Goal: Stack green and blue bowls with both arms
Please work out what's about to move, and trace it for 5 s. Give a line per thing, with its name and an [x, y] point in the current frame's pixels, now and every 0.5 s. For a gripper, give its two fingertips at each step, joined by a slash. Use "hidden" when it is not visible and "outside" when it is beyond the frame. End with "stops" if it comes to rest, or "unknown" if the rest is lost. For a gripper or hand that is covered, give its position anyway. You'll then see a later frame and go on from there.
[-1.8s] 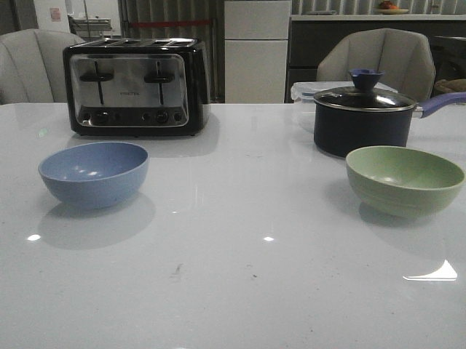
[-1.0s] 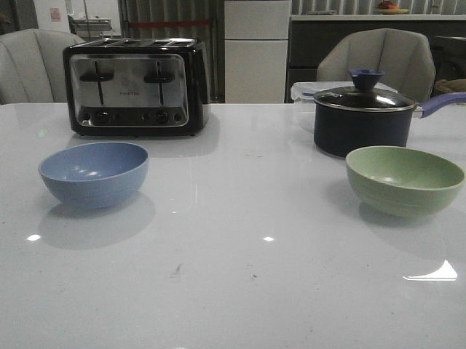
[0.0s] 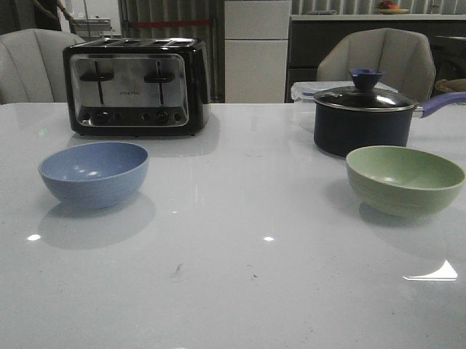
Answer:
green bowl: [405, 181] [405, 181] [405, 181] [405, 181] [403, 180] [401, 180] [333, 194] [264, 209] [239, 214] stops
robot's right gripper: outside outside outside outside [433, 182]/outside [440, 184]/[456, 186] [338, 148]/[352, 148] [279, 208]/[293, 207] [275, 143]/[305, 139] [387, 69]/[422, 63] outside

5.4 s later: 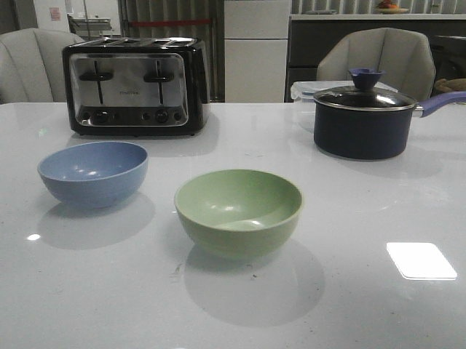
blue bowl: [94, 174] [94, 174] [94, 172] [95, 139] [170, 111] [230, 149] [240, 179] [239, 193] stops
robot's left gripper: outside [6, 150]/[48, 154] [48, 178]/[72, 178] [52, 137]/[62, 137] [122, 84]/[132, 85] [194, 138]/[203, 139] [196, 181]/[206, 182] [190, 135]/[220, 137] [91, 40]/[120, 44] outside outside

